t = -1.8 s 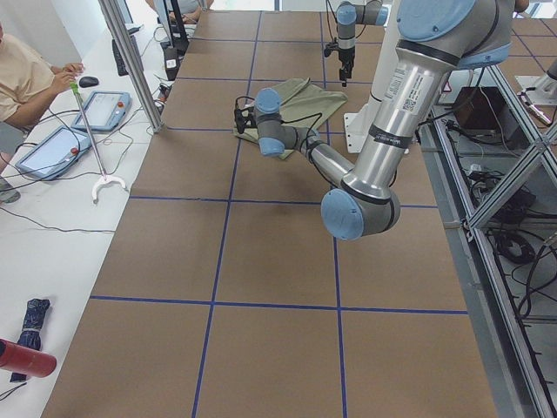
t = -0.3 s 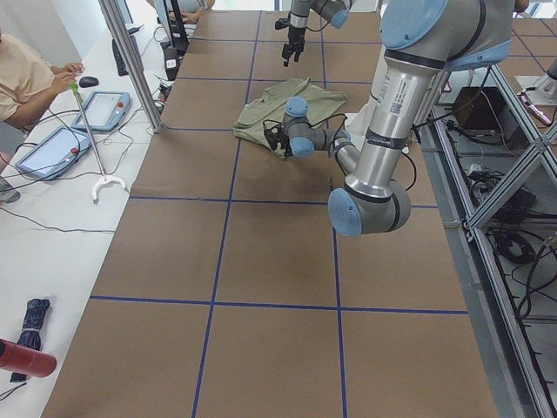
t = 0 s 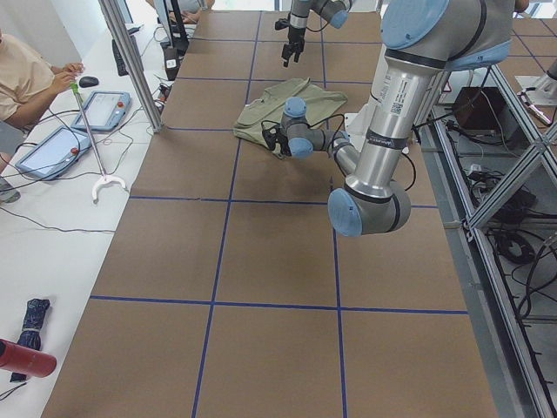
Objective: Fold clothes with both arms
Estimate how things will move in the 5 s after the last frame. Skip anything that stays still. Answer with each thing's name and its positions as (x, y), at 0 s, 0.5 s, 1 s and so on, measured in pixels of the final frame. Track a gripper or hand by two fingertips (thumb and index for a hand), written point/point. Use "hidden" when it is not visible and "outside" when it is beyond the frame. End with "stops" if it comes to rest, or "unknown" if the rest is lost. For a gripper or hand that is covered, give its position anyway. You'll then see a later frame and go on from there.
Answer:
olive green shirt: (290, 113) (276, 120) (263, 127) (257, 131) stops
human hand on the right: (77, 71)/(84, 69) (77, 71)/(84, 69) (77, 71)/(84, 69) (74, 71)/(81, 68) (70, 71)/(77, 66) (65, 71)/(73, 64) (65, 71)/(73, 64) (67, 71)/(75, 65) (69, 71)/(77, 66) (72, 71)/(79, 67) (75, 47)/(82, 56)
robot's left gripper: (282, 154)/(282, 153) (245, 157)/(245, 157) (202, 142)/(202, 142) (196, 146)/(195, 140) (209, 154)/(207, 141) (212, 156)/(210, 142) (214, 161)/(212, 147) (214, 163)/(212, 150) (214, 162)/(212, 149) (214, 160)/(212, 146) (215, 157)/(213, 143)
robot's right gripper: (286, 68)/(295, 64) (286, 68)/(295, 64) (285, 68)/(295, 64) (283, 72)/(293, 68) (285, 93)/(293, 85) (294, 113)/(297, 101) (301, 121)/(298, 108) (307, 123)/(302, 110) (310, 123)/(305, 110) (310, 102)/(304, 89) (308, 102)/(303, 89)

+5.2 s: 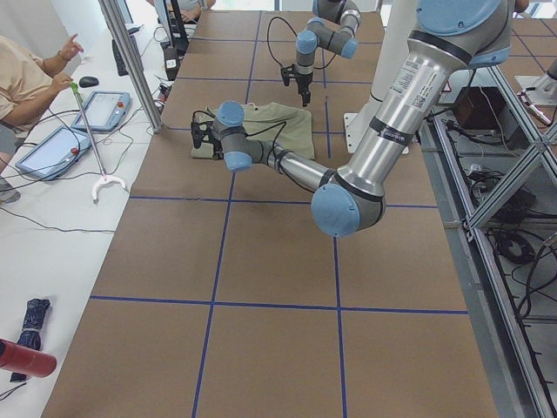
human hand on the left: (66, 76)/(72, 80) (66, 76)/(72, 80) (66, 76)/(72, 80) (71, 72)/(77, 77) (80, 65)/(87, 70) (90, 58)/(97, 64) (82, 66)/(88, 71) (58, 86)/(65, 90) (51, 93)/(58, 95) (54, 91)/(61, 93) (58, 88)/(64, 92)
human hand on the right: (77, 34)/(84, 50) (73, 51)/(80, 59) (70, 67)/(77, 68) (68, 76)/(75, 73) (67, 78)/(73, 75) stops
robot's right gripper: (304, 108)/(300, 96) (296, 117)/(295, 108) (294, 117)/(294, 111) (293, 117)/(293, 112) (293, 116)/(293, 114) (295, 111)/(295, 111) (298, 109)/(298, 109) (298, 109)/(298, 106) (297, 110)/(300, 103) (299, 114)/(305, 107) (300, 115)/(306, 108)

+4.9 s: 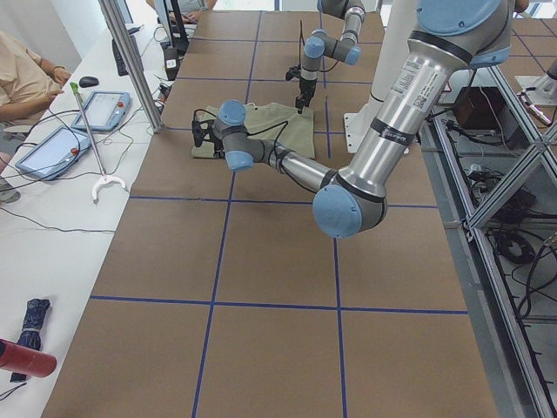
human hand on the right: (64, 81)/(71, 77) (65, 79)/(73, 74) (67, 76)/(74, 72) (71, 75)/(79, 71) (75, 73)/(84, 70) (70, 77)/(78, 75) (64, 81)/(72, 81) stops
robot's left gripper: (216, 156)/(213, 141) (215, 155)/(213, 141) (216, 155)/(213, 140) (216, 155)/(214, 140) (217, 155)/(215, 141) (224, 153)/(221, 138) (259, 137)/(253, 123) (290, 138)/(284, 126) (309, 150)/(302, 139) (318, 153)/(310, 143) (323, 155)/(315, 144)
robot's right gripper: (300, 115)/(306, 108) (300, 115)/(306, 109) (298, 116)/(305, 110) (298, 117)/(304, 111) (301, 115)/(302, 114) (304, 111)/(304, 110) (307, 105)/(307, 105) stops

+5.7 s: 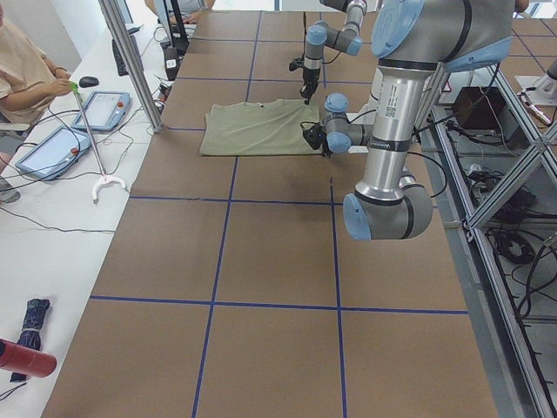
human hand on the left: (66, 81)/(72, 85) (49, 98)/(54, 102) (43, 104)/(48, 107) (44, 103)/(49, 106) (45, 95)/(48, 98) (45, 61)/(39, 57) (45, 61)/(39, 57) (47, 61)/(52, 68) (54, 62)/(61, 68) (61, 63)/(71, 67) (62, 67)/(70, 71)
robot's left gripper: (323, 156)/(317, 148) (320, 150)/(320, 150) (327, 134)/(326, 133) (341, 113)/(341, 113) (307, 104)/(307, 104) (273, 117)/(273, 116) (251, 128)/(251, 128) (245, 134)/(245, 134) (233, 150)/(232, 147) (226, 153)/(223, 140) (227, 147)/(225, 134)
robot's right gripper: (307, 105)/(307, 105) (307, 105)/(307, 105) (307, 103)/(308, 102) (311, 90)/(311, 90) (289, 88)/(290, 88) (266, 95)/(267, 95) (249, 102)/(250, 102) (242, 108)/(243, 108) (231, 109)/(238, 107) (223, 99)/(235, 94) (235, 95)/(246, 91)

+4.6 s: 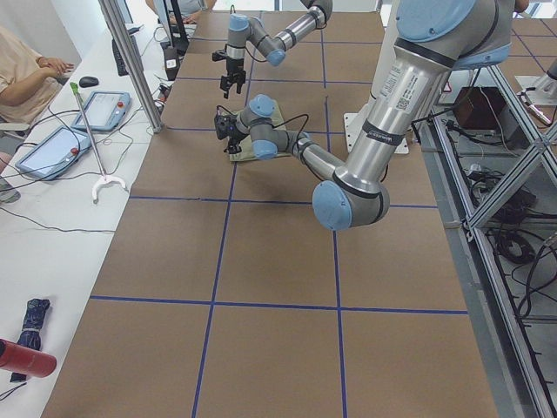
human hand on the left: (64, 64)/(73, 67) (61, 69)/(69, 73) (59, 72)/(67, 76) (57, 71)/(65, 76) (57, 66)/(66, 70) (55, 68)/(64, 73) (52, 71)/(61, 76) stops
human hand on the right: (63, 77)/(70, 74) (65, 73)/(73, 70) (66, 71)/(75, 69) (64, 74)/(72, 72) (64, 66)/(72, 61) (62, 69)/(71, 65) stops
robot's left gripper: (225, 152)/(223, 139) (229, 148)/(228, 135) (217, 173)/(222, 160) (188, 204)/(200, 191) (188, 228)/(205, 207) (201, 247)/(217, 223) (201, 270)/(214, 243) (202, 280)/(214, 251) (207, 288)/(219, 259) (210, 288)/(221, 259) (209, 298)/(220, 269)
robot's right gripper: (227, 99)/(238, 95) (236, 90)/(246, 86) (234, 65)/(241, 59) (240, 39)/(241, 30) (256, 29)/(256, 22) (261, 26)/(261, 19) (265, 26)/(266, 19) (266, 26)/(266, 19) (266, 26)/(266, 19) (265, 22)/(266, 15) (264, 20)/(266, 12)

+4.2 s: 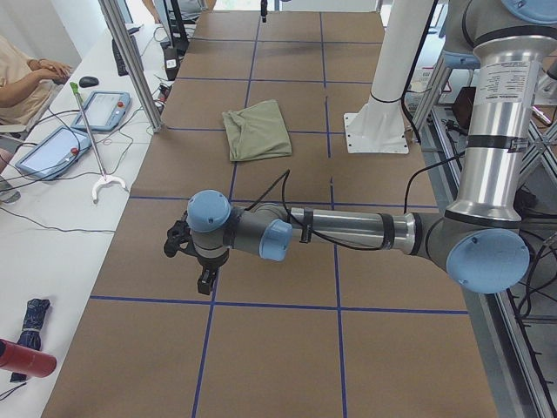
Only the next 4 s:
human hand on the left: (53, 72)/(62, 77) (53, 73)/(61, 78) (52, 74)/(61, 79) (53, 74)/(61, 79) (57, 76)/(64, 79) (62, 77)/(68, 83) (66, 79)/(73, 93) (69, 80)/(75, 97) (70, 80)/(74, 91)

